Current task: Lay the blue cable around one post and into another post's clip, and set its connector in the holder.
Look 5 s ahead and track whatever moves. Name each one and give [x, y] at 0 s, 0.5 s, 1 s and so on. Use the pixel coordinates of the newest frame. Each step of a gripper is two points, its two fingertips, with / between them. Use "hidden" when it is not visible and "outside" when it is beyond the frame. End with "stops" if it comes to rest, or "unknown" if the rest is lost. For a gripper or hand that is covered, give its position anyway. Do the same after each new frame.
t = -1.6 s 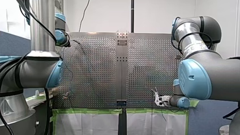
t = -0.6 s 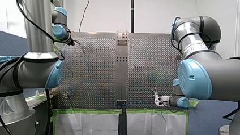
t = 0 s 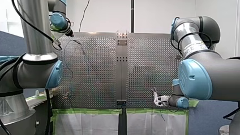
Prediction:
left gripper: [74, 36]/[72, 37] [75, 35]/[74, 36] [77, 35]/[76, 36] [78, 33]/[77, 34] [78, 27]/[77, 28] [80, 24]/[79, 25] [80, 30]/[78, 31] [80, 31]/[78, 31] [76, 32]/[74, 33] stops

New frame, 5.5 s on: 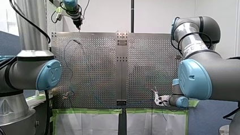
left gripper: [80, 29]/[79, 30] [91, 30]/[89, 31] [96, 46]/[95, 47] [101, 62]/[99, 62] [111, 66]/[109, 67] [122, 69]/[121, 71] [136, 70]/[135, 72] [148, 73]/[147, 76] [156, 85]/[154, 88] [156, 94]/[155, 97] [152, 102]/[150, 105]
right gripper: [151, 90]/[155, 87] [152, 90]/[156, 87] [153, 90]/[157, 87] [155, 90]/[158, 87] [155, 90]/[158, 87] [156, 90]/[158, 87] [156, 90]/[158, 87] [157, 90]/[159, 87] [157, 90]/[159, 87] [158, 89]/[159, 87] [159, 88]/[160, 87]

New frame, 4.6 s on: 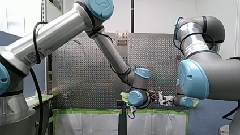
blue cable: [85, 62] [85, 62] [85, 62] [86, 62] [86, 63] [86, 63] [86, 63] [87, 64] [88, 64] [89, 65] [90, 65]
left gripper: [156, 95]/[155, 99] [151, 103]/[149, 107] [148, 108]/[146, 111] [146, 111]/[145, 113] [145, 106]/[144, 108] [142, 102]/[142, 104] [143, 99]/[142, 102] [143, 98]/[142, 100] [143, 97]/[143, 99] stops
right gripper: [158, 89]/[159, 87] [159, 88]/[160, 87] [159, 88]/[160, 87] [159, 88]/[160, 87] [159, 88]/[160, 87] [159, 88]/[160, 87] [159, 88]/[160, 87] [161, 87]/[161, 86] [162, 86]/[163, 85] [163, 85]/[164, 84] [164, 84]/[165, 83]

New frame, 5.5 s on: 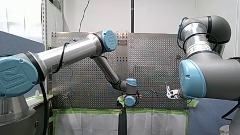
left gripper: [141, 95]/[141, 97] [139, 93]/[139, 97] [137, 91]/[138, 95] [136, 91]/[136, 94] [135, 91]/[135, 94] [134, 91]/[135, 93] [133, 91]/[134, 93] [133, 91]/[133, 93] [133, 91]/[133, 94] [134, 91]/[134, 95] [135, 92]/[135, 98]

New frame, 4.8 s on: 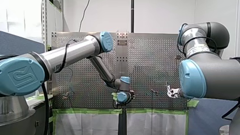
left gripper: [134, 92]/[135, 97] [136, 93]/[135, 99] [138, 93]/[137, 99] [141, 92]/[139, 99] [145, 90]/[144, 97] [148, 89]/[146, 96] [147, 89]/[146, 96] [147, 90]/[146, 97] [147, 89]/[146, 96] [147, 87]/[146, 94] [143, 80]/[142, 87]

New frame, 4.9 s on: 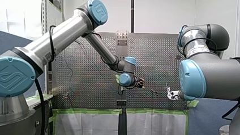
left gripper: [144, 81]/[144, 88] [137, 79]/[136, 84] [128, 80]/[127, 83] [118, 78]/[116, 80] [105, 73]/[104, 74] [93, 68]/[91, 69] [85, 54]/[83, 56] [78, 43]/[75, 45] [77, 42]/[75, 44] [77, 42]/[75, 43] [76, 42]/[73, 43]

